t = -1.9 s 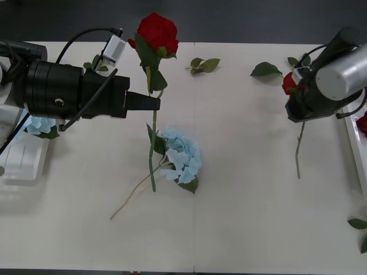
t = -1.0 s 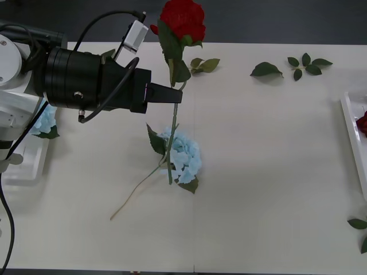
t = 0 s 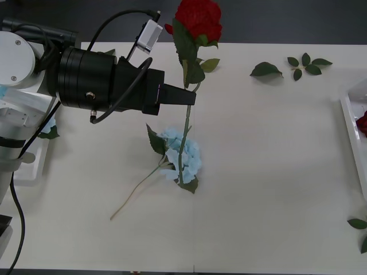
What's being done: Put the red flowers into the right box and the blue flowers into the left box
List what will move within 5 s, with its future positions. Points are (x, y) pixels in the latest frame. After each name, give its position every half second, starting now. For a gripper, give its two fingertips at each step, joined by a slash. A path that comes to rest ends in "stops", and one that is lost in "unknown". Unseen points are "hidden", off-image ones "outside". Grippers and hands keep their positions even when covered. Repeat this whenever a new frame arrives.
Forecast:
robot's right gripper: outside outside (360, 113)/outside (309, 95)/(322, 87) (268, 114)/(275, 101) (238, 136)/(246, 124) (221, 154)/(228, 142) (194, 145)/(204, 133) (176, 134)/(188, 125) (166, 131)/(176, 123) (159, 127)/(159, 127)

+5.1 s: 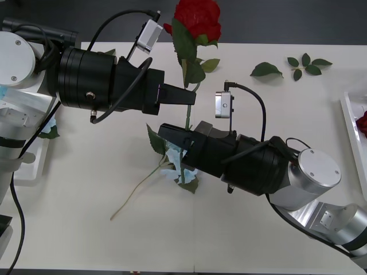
large red rose: (192, 71) (192, 71) (200, 72) (261, 76) (342, 77) hidden hidden hidden hidden hidden hidden
robot's left gripper: (194, 98)/(194, 98) (197, 99)/(191, 97) (198, 90)/(186, 90) (137, 90)/(128, 88) (103, 134)/(93, 114) (107, 173)/(102, 144) (138, 194)/(126, 168) (151, 191)/(134, 167) (153, 196)/(135, 172) (158, 193)/(144, 175) (150, 183)/(150, 183)
robot's right gripper: (159, 127)/(159, 127) (159, 127)/(159, 127) (165, 128)/(165, 128) (237, 127)/(237, 127) (333, 114)/(334, 114) outside outside outside outside outside (322, 124)/(329, 107)

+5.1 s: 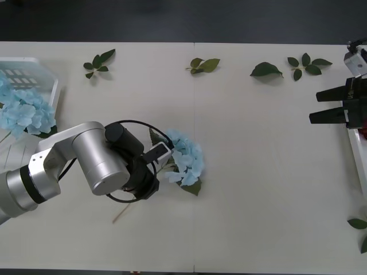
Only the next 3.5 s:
blue hydrangea: (170, 166) (162, 130) (105, 111) (47, 93) (3, 79) (9, 86) (13, 90) (14, 91)
robot's left gripper: (149, 181)/(149, 181) (137, 149)/(137, 149) (57, 114)/(57, 114) outside outside outside outside (2, 97)/outside
robot's right gripper: (312, 117)/(318, 99) (260, 105)/(262, 82) (233, 106)/(235, 82) stops

